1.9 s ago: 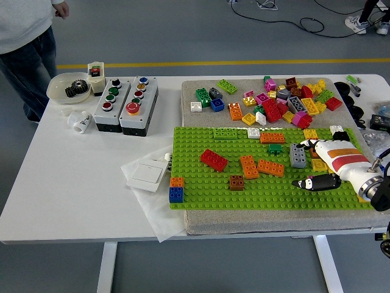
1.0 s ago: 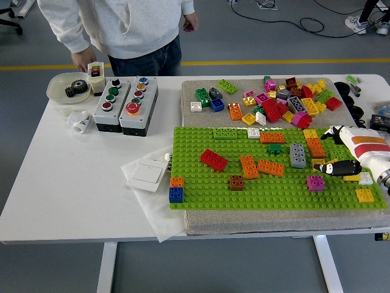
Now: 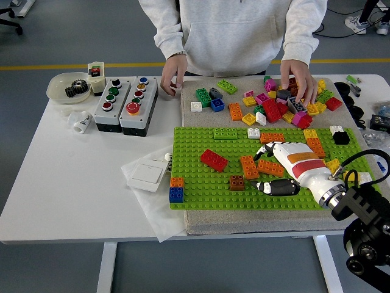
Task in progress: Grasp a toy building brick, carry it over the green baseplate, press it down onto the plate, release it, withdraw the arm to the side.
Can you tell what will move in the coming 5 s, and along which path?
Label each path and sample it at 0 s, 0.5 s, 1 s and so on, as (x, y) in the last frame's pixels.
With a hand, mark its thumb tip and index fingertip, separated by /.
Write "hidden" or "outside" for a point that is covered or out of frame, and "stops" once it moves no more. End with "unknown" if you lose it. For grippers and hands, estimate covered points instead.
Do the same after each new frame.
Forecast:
orange long brick: (249, 167) (249, 167) (249, 167) (249, 167) (249, 167) (249, 167) (249, 167) (249, 166) (249, 165) (249, 165) (236, 159)
robot hand: (250, 182)/(254, 160) (233, 194)/(236, 172) (228, 182)/(232, 161) (238, 174)/(243, 153) (256, 175)/(261, 154) (261, 176)/(266, 155) (258, 177)/(262, 159) (257, 177)/(262, 160) stops
human hand on the left: (179, 87)/(173, 95) (186, 85)/(180, 94) (186, 85)/(180, 94) (186, 85)/(180, 95) (186, 85)/(180, 95) (186, 85)/(180, 95) (186, 85)/(180, 95) (195, 92)/(189, 101) (239, 123)/(229, 136) (252, 153)/(242, 164) (236, 131)/(223, 140)
human hand on the right: (285, 87)/(297, 101) (274, 111)/(286, 129) (275, 110)/(284, 130) stops

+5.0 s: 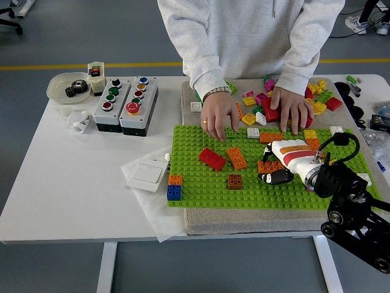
human hand on the left: (236, 131)/(223, 140) (173, 87)/(169, 94) (177, 88)/(172, 96) (178, 88)/(173, 97) (178, 88)/(174, 97) (178, 88)/(174, 97) (239, 49)/(246, 68) (240, 62)/(244, 82) (243, 57)/(242, 78) (251, 129)/(257, 148) (243, 126)/(253, 143)

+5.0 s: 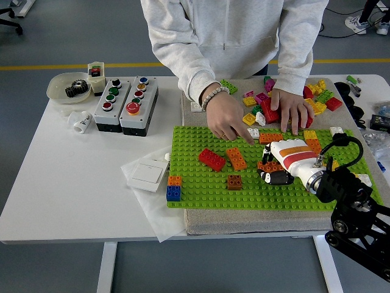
blue square brick: hidden hidden (218, 105) (218, 105) (218, 105) (218, 105) (219, 104) hidden hidden (248, 145) (248, 145)
red long brick: (270, 110) (270, 110) (270, 110) (270, 110) (270, 110) (270, 110) (272, 111) (279, 114) (285, 120) (292, 128) (292, 129)
robot hand: (258, 170)/(264, 164) (256, 176)/(261, 168) (257, 177)/(263, 168) (257, 179)/(263, 169) (255, 171)/(261, 160) (240, 168)/(246, 156) (217, 172)/(222, 154) (210, 172)/(214, 151) (217, 170)/(222, 146) (234, 147)/(243, 126) (232, 146)/(241, 129)
human hand on the left: (243, 126)/(253, 143) (229, 100)/(239, 115) (211, 85)/(226, 96) (213, 88)/(224, 100) (216, 100)/(218, 107) (190, 101)/(183, 111) (224, 110)/(218, 112) (252, 138)/(245, 145) (249, 103)/(247, 112) (247, 110)/(244, 117) (211, 84)/(209, 92)
human hand on the right: (274, 109)/(283, 131) (274, 109)/(283, 131) (274, 109)/(283, 131) (274, 109)/(283, 131) (272, 106)/(286, 129) (259, 103)/(270, 120) (258, 104)/(275, 120) (265, 108)/(282, 122) (281, 116)/(289, 127) (283, 117)/(288, 124) (279, 94)/(283, 104)

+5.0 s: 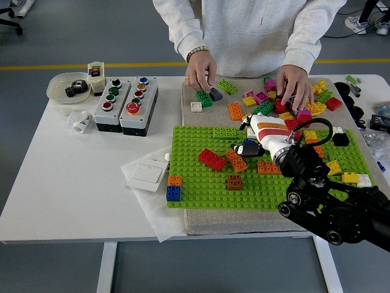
blue square brick: (248, 145) (248, 145) (248, 145) (248, 145) (247, 146) (246, 146) (246, 142) (247, 151) (252, 159) (261, 164) (265, 164)
robot hand: (232, 146)/(241, 129) (237, 147)/(246, 133) (243, 152)/(250, 138) (246, 152)/(252, 139) (245, 153)/(252, 140) (243, 153)/(250, 140) (243, 148)/(251, 137) (245, 157)/(250, 144) (251, 166)/(255, 152) (259, 170)/(263, 157) (264, 171)/(267, 157)
human hand on the left: (211, 84)/(209, 92) (171, 67)/(168, 73) (164, 76)/(161, 80) (160, 83)/(151, 83) (160, 84)/(151, 84) (160, 84)/(151, 84) (160, 84)/(151, 84) (164, 84)/(157, 88) (167, 84)/(160, 91) stops
human hand on the right: (279, 94)/(283, 104) (286, 57)/(292, 65) (283, 48)/(289, 46) (280, 52)/(285, 51) (279, 54)/(284, 53) (278, 55)/(283, 53) (278, 55)/(283, 53) (278, 58)/(283, 57) stops

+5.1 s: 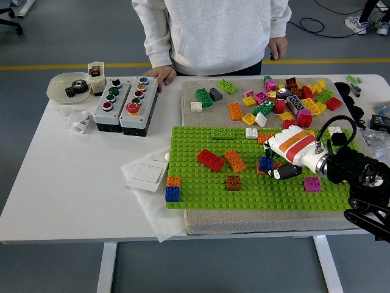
robot hand: (265, 171)/(268, 157) (264, 173)/(267, 158) (265, 173)/(268, 158) (265, 175)/(268, 159) (266, 173)/(268, 157) (267, 172)/(269, 156) (268, 172)/(270, 156) (269, 173)/(270, 156) (267, 173)/(268, 155) (263, 172)/(264, 151) (261, 172)/(263, 149)

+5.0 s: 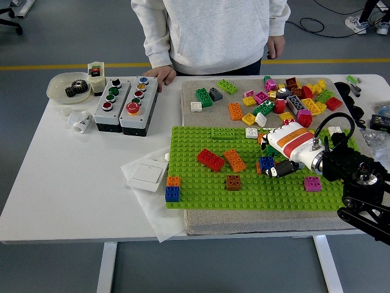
robot hand: (261, 172)/(263, 149) (263, 168)/(265, 144) (256, 171)/(263, 147) (248, 186)/(254, 160) (238, 187)/(244, 162) (243, 185)/(249, 163) (245, 187)/(252, 165) (246, 188)/(253, 166) stops

